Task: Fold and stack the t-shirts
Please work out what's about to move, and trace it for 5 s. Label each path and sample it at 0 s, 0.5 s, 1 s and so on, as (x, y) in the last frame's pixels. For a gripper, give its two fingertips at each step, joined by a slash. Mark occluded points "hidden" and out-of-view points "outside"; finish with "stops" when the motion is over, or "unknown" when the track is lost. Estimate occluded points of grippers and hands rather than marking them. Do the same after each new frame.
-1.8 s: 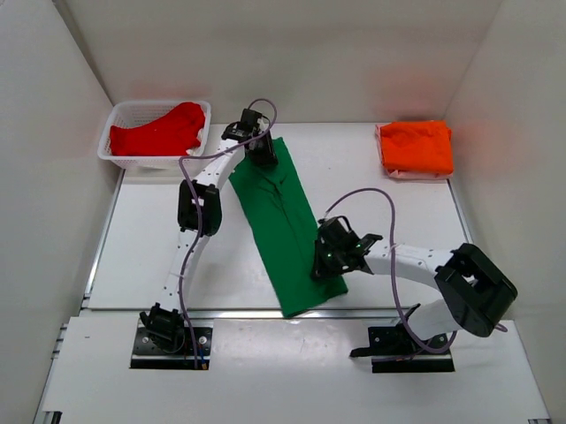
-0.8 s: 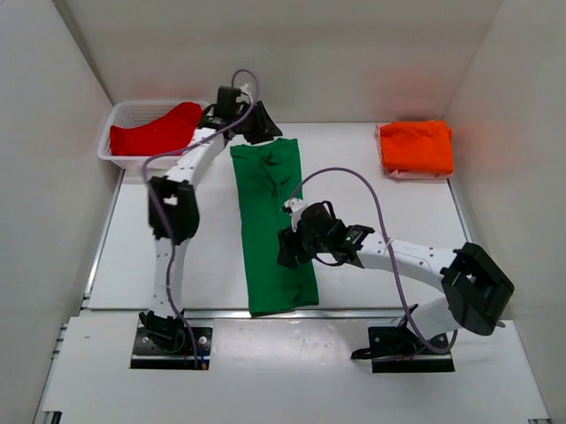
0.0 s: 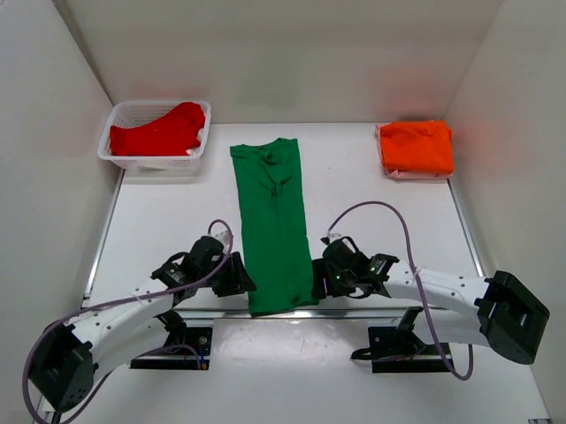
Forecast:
green t-shirt: (274, 225) (274, 225) (274, 230) (273, 207) (272, 200) (272, 200) (272, 200) (272, 200) (274, 217) (273, 233) (270, 214)
robot's left gripper: (245, 291)/(256, 288) (243, 302)/(256, 300) (252, 304)/(252, 304) (255, 243)/(255, 243) (247, 221)/(247, 221) (237, 201)/(240, 197) (238, 218)/(244, 213) (238, 248)/(246, 243) (247, 249)/(247, 249) (240, 282)/(240, 282) (235, 242)/(235, 242)
robot's right gripper: (313, 293)/(330, 290) (302, 298)/(315, 297) (308, 307)/(310, 307) (301, 246)/(304, 246) (298, 214)/(300, 213) (303, 187)/(317, 190) (308, 227)/(324, 228) (302, 245)/(316, 247) (301, 252)/(303, 252) (307, 286)/(310, 285) (304, 241)/(307, 241)

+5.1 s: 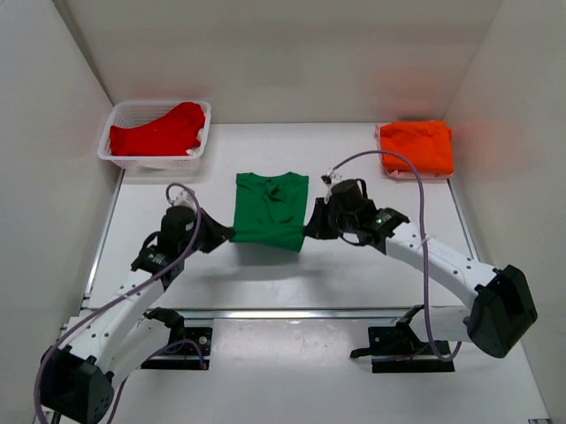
green t-shirt: (270, 211) (274, 205) (277, 198) (280, 192) (280, 192) (277, 208) (273, 211) (270, 214) (271, 200) (280, 193) (283, 190)
robot's left gripper: (233, 231)/(233, 231) (238, 179)/(239, 178) (239, 171)/(243, 169) (247, 175)/(252, 172) (257, 175)/(257, 175) (250, 189)/(250, 189) (237, 195)/(237, 195) (228, 192)/(228, 192) (235, 171)/(237, 169) (223, 153)/(228, 150) (259, 177)/(264, 176)
robot's right gripper: (305, 232)/(307, 232) (309, 187)/(311, 188) (304, 168)/(306, 168) (304, 171)/(306, 171) (304, 171)/(306, 171) (306, 190)/(308, 190) (302, 197)/(304, 197) (290, 181)/(292, 181) (294, 179)/(296, 178) (293, 169)/(320, 166) (305, 180)/(332, 182)

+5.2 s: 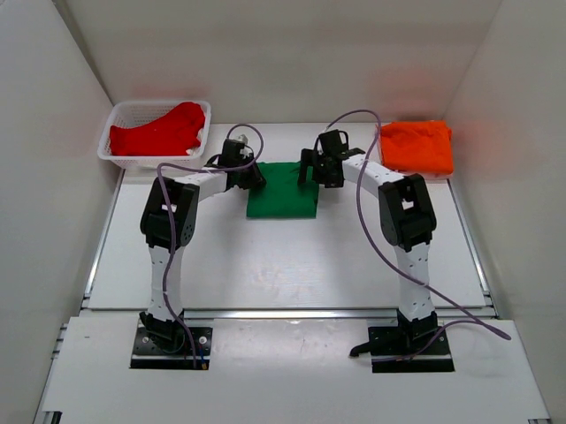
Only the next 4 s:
green t-shirt: (283, 190) (283, 193) (310, 187) (374, 162) (409, 143) (418, 133) (417, 141) stops
robot's left gripper: (261, 184)/(265, 182) (261, 184)/(265, 183) (242, 185)/(246, 182) (238, 188)/(243, 185) (239, 194)/(244, 192) (240, 201)/(245, 199) (231, 210)/(250, 201) (228, 223)/(249, 219) unknown
robot's right gripper: (298, 182)/(325, 186) (292, 190)/(300, 192) (319, 171)/(323, 171) (392, 150)/(397, 149) (420, 130)/(425, 129) (436, 131)/(441, 131) (420, 137)/(449, 134) (434, 108)/(475, 111) unknown

